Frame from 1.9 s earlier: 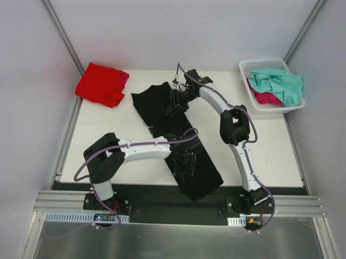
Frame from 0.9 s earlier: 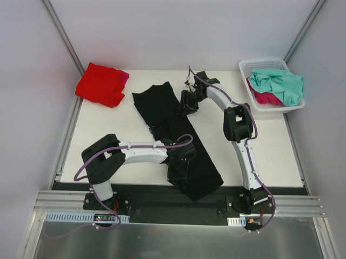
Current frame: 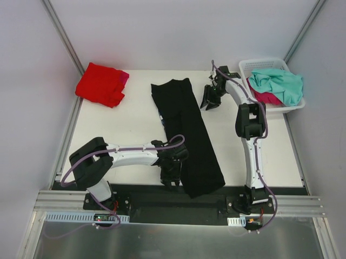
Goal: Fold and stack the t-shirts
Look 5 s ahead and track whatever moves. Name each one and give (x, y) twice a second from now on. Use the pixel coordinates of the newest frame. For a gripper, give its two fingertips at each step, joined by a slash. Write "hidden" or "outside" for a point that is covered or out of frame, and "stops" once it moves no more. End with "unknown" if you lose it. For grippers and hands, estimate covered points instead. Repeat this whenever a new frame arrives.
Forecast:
robot's left gripper: (172, 187)/(178, 187) (176, 181)/(182, 181) (192, 189)/(196, 190) (185, 192)/(190, 193) (171, 195)/(176, 195) (166, 180)/(171, 180) (146, 156)/(151, 154) (141, 152)/(146, 151) stops
robot's right gripper: (202, 108)/(207, 110) (195, 106)/(200, 107) (185, 106)/(190, 107) (185, 113)/(190, 115) (191, 115)/(196, 117) (198, 125)/(204, 126) (204, 167)/(209, 167) (199, 173)/(204, 171) (190, 179)/(195, 176) (188, 189)/(191, 188) (191, 192)/(194, 190)

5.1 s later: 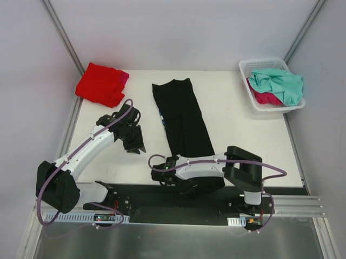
black t-shirt: (187, 137) (187, 137) (184, 137) (177, 139) (173, 137) (176, 132) (178, 126) stops
robot's left gripper: (140, 152)/(145, 151) (137, 151)/(142, 149) (134, 151)/(139, 149) (131, 151)/(136, 149) (129, 152)/(134, 150) (129, 152)/(134, 151) (128, 153)/(134, 152) (135, 162)/(140, 161) (155, 172)/(160, 171) (156, 173)/(161, 171) (156, 168)/(160, 167)
robot's right gripper: (191, 192)/(194, 190) (192, 175)/(195, 174) (195, 178)/(198, 177) (168, 180)/(171, 179) (166, 178)/(169, 178) (175, 171)/(178, 171) (179, 162)/(181, 162) (191, 158)/(195, 157) (205, 175)/(209, 173) (198, 159)/(203, 156) (202, 170)/(206, 167)

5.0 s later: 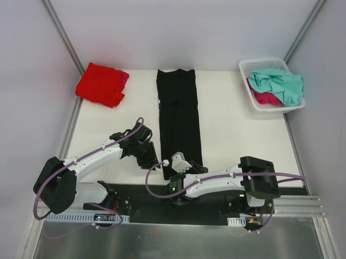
robot's left gripper: (156, 168)/(160, 167) (157, 172)/(161, 170) (159, 176)/(163, 174) (165, 174)/(168, 171) (168, 173)/(171, 171) (165, 172)/(168, 170) (162, 174)/(165, 171) (161, 174)/(164, 172) (165, 172)/(168, 170) stops
robot's right gripper: (202, 170)/(206, 168) (194, 169)/(198, 168) (222, 162)/(227, 163) (204, 173)/(208, 175) (202, 171)/(206, 173) (205, 170)/(208, 172) (203, 166)/(206, 168) (201, 161)/(205, 163) (203, 161)/(206, 163) (202, 162)/(205, 164) (200, 164)/(203, 166)

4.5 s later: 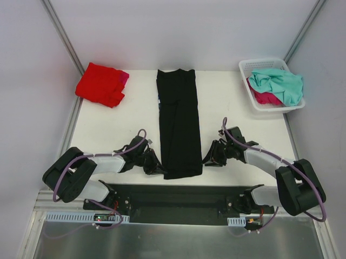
black t-shirt: (180, 124) (180, 124) (180, 124) (180, 124) (181, 131) (182, 138) (182, 132) (182, 126) (182, 126) (182, 125) (182, 121)
robot's left gripper: (166, 172)/(167, 171) (167, 172)/(167, 171) (167, 172)/(168, 171) (167, 172)/(168, 171) (167, 179)/(167, 179) (165, 186)/(166, 186) (163, 170)/(164, 170) (162, 160)/(162, 159) (163, 156)/(163, 156) (163, 152)/(164, 152) (164, 132)/(165, 132)
robot's right gripper: (202, 162)/(205, 164) (200, 164)/(203, 166) (195, 167)/(198, 169) (198, 168)/(198, 168) (200, 175)/(200, 175) (204, 184)/(204, 184) (206, 171)/(206, 171) (207, 161)/(207, 161) (205, 157)/(205, 157) (206, 150)/(206, 150) (204, 133)/(204, 133)

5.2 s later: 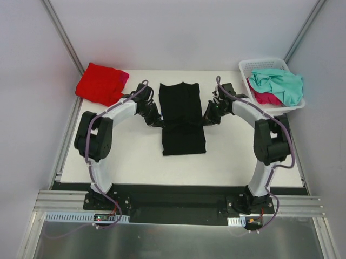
black t-shirt: (182, 119) (178, 108) stops
robot's left gripper: (164, 126)/(165, 126) (161, 108)/(161, 108) (163, 109)/(163, 108) (161, 106)/(165, 103) (158, 105)/(163, 102) (151, 114)/(159, 111) (152, 117)/(160, 113) (152, 115)/(160, 112) (153, 118)/(161, 115) (152, 121)/(160, 118) (151, 121)/(159, 117)
robot's right gripper: (200, 125)/(200, 125) (195, 111)/(195, 111) (196, 115)/(196, 115) (198, 112)/(200, 113) (198, 104)/(202, 105) (190, 120)/(196, 120) (187, 113)/(193, 113) (185, 115)/(191, 115) (180, 105)/(186, 104) (192, 120)/(198, 119) (189, 123)/(195, 122)

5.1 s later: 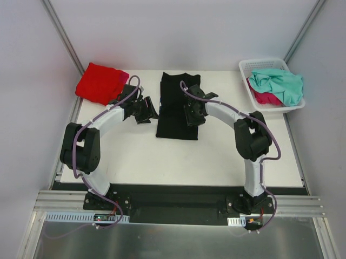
black t-shirt: (179, 106) (179, 106) (179, 106) (179, 106) (179, 107) (180, 113) (180, 123) (178, 147) stops
robot's left gripper: (151, 121)/(159, 117) (150, 121)/(159, 117) (150, 123)/(158, 119) (149, 123)/(158, 119) (154, 124)/(162, 121) (149, 124)/(158, 121) (133, 122)/(143, 119) (132, 125)/(142, 121) (132, 129)/(142, 126) (136, 160)/(146, 158) (142, 175)/(151, 172)
robot's right gripper: (189, 126)/(195, 125) (187, 113)/(192, 112) (186, 105)/(191, 105) (193, 108)/(199, 107) (187, 126)/(193, 126) (178, 136)/(185, 134) (181, 153)/(187, 152) (179, 179)/(186, 177) (185, 173)/(191, 171) (202, 164)/(209, 165) (203, 177)/(208, 179)

